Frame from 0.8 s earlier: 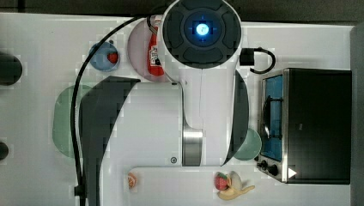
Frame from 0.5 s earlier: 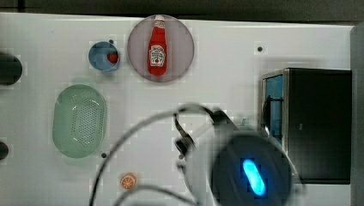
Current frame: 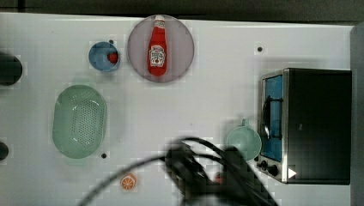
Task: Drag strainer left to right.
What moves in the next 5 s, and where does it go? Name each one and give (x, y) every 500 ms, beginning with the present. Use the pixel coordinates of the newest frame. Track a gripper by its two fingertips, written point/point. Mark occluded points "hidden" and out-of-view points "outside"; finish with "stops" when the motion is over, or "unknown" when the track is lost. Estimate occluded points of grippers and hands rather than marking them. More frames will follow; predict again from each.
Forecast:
green oval strainer: (80, 121) (80, 121) (80, 121) (80, 121) (81, 121) (84, 120) (89, 120) (104, 123) (124, 127) (149, 126) (174, 124)
gripper: (215, 195)/(185, 154) (124, 145)/(103, 118) (71, 149)/(60, 122) (72, 146)/(68, 121) (95, 134)/(94, 111) (104, 128)/(103, 106) (109, 131)/(110, 109) (124, 133)/(126, 111) (142, 139)/(144, 117) (169, 134)/(172, 112) (191, 134)/(191, 111)

